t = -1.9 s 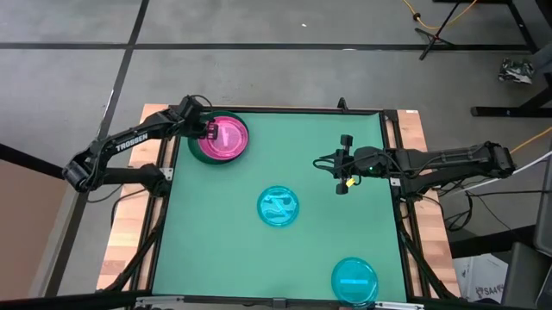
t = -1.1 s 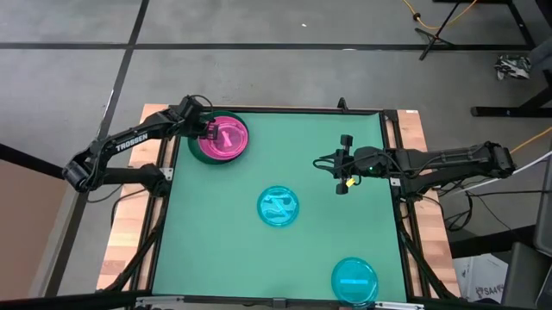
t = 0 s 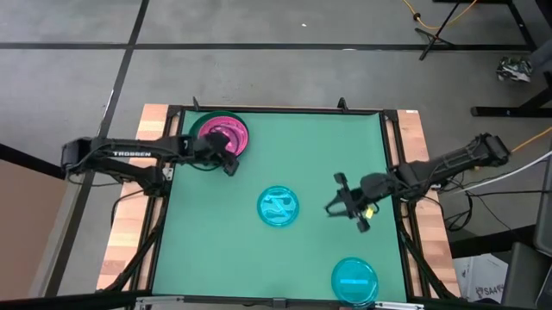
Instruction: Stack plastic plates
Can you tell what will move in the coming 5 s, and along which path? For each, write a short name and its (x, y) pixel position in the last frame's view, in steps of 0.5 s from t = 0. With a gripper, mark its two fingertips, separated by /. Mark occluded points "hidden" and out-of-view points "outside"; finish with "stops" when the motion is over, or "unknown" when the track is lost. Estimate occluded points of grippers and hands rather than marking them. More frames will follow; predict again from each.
translucent blue plastic plate: (354, 281) (354, 281) (354, 281) (354, 282) (354, 282) (354, 283) (354, 283) (354, 283) (356, 283) (342, 270) (315, 234)
robot's left gripper: (234, 154)/(236, 156) (237, 166)/(240, 168) (239, 164)/(241, 167) (239, 164)/(241, 167) (239, 164)/(241, 167) (239, 164)/(241, 167) (239, 164)/(241, 167) (239, 164)/(241, 167) (239, 164)/(241, 167) (243, 164)/(245, 166) (253, 166)/(255, 168)
robot's right gripper: (327, 215)/(324, 209) (352, 241)/(348, 235) (364, 248)/(361, 242) (360, 258)/(358, 251) (361, 261)/(359, 255) (359, 266)/(357, 260) (357, 266)/(355, 260) (357, 266)/(355, 260) (356, 263)/(356, 262) (342, 248)/(342, 248) (322, 212)/(322, 212)

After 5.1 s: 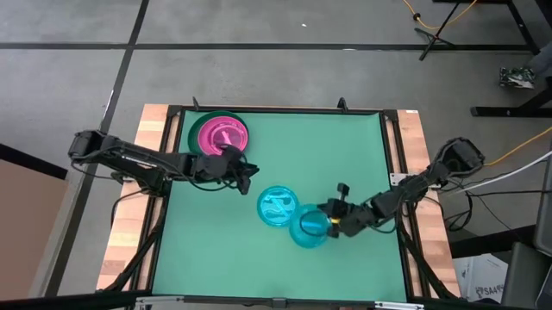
translucent blue plastic plate: (310, 226) (292, 205) (291, 203) (291, 201) (289, 200) (288, 200) (287, 200) (286, 200) (285, 199) stops
robot's left gripper: (256, 167)/(258, 170) (275, 176)/(276, 179) (287, 185)/(288, 189) (278, 187)/(280, 191) (276, 189)/(278, 193) (275, 190)/(277, 193) (271, 190)/(273, 194) (271, 190)/(273, 193) (272, 191)/(272, 191) (272, 191)/(273, 191) (267, 184)/(267, 184)
robot's right gripper: (318, 207)/(318, 207) (304, 189)/(304, 189) (303, 185)/(303, 185) (303, 185)/(303, 185) (302, 184)/(302, 184) (302, 184)/(302, 184) (301, 185)/(301, 185) (300, 184)/(300, 184) (300, 187)/(300, 187) (298, 193)/(300, 187) (301, 190)/(303, 182)

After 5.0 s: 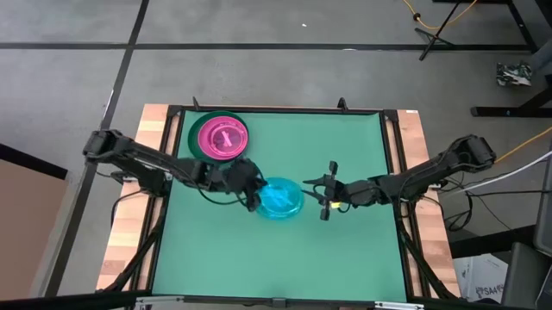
translucent blue plastic plate: (281, 198) (258, 171) (235, 143) (227, 134) stops
robot's left gripper: (267, 184)/(267, 184) (238, 143)/(238, 143) (214, 126)/(214, 126) (209, 130)/(209, 130) (209, 135)/(209, 135) (207, 135)/(210, 135) (209, 137)/(212, 137) (209, 137)/(212, 137) (226, 134)/(228, 134) (239, 159)/(242, 160) (246, 185)/(249, 186)

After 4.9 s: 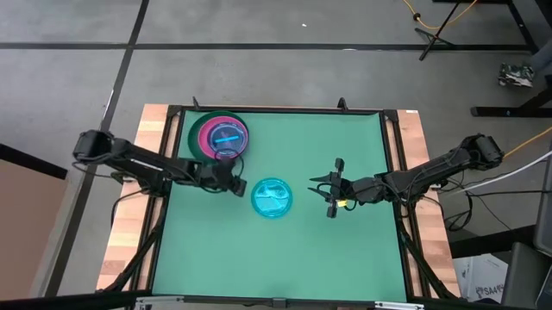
translucent blue plastic plate: (272, 198) (272, 198) (273, 198) (273, 198) (273, 198) (273, 198) (273, 198) (273, 199) (273, 198) (275, 187) (267, 152)
robot's left gripper: (243, 182)/(246, 183) (251, 190)/(253, 191) (252, 195)/(254, 196) (254, 195)/(256, 196) (253, 195)/(256, 195) (253, 196)/(255, 196) (253, 198)/(255, 198) (254, 197)/(254, 197) (254, 195)/(254, 195) (256, 184)/(256, 184) (247, 154)/(247, 154)

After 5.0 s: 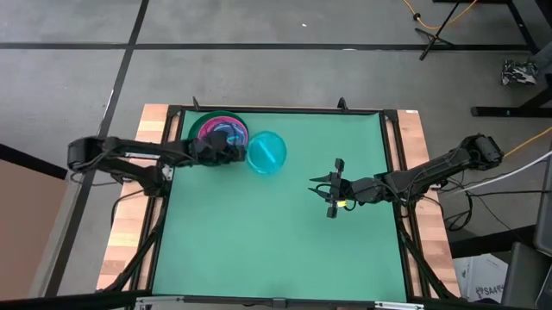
translucent blue plastic plate: (267, 152) (237, 136) (231, 137) stops
robot's left gripper: (247, 154)/(247, 154) (220, 137)/(220, 137) (210, 138)/(210, 138) (208, 140)/(208, 140) (208, 141)/(208, 141) (208, 141)/(208, 141) (207, 141)/(209, 140) stops
robot's right gripper: (309, 188)/(310, 180) (309, 187)/(310, 180) (314, 184)/(315, 180) (341, 174)/(341, 174) (365, 167)/(365, 167) (359, 174)/(359, 174) (353, 180)/(353, 180) (348, 184)/(348, 184) (349, 185)/(349, 184) (346, 173)/(346, 173) (343, 176)/(343, 176)

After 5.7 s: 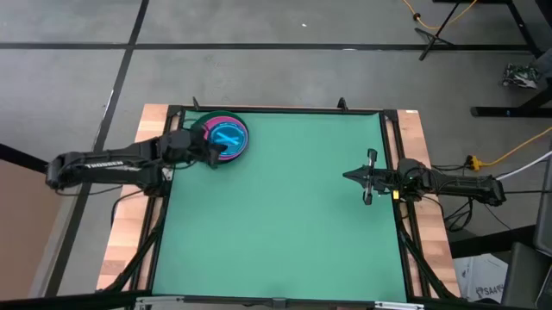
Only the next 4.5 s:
robot's left gripper: (225, 145)/(227, 146) (230, 159)/(230, 160) (212, 156)/(212, 157) (201, 155)/(201, 156) (201, 158)/(201, 158) (210, 163)/(210, 163) (215, 169)/(215, 169) stops

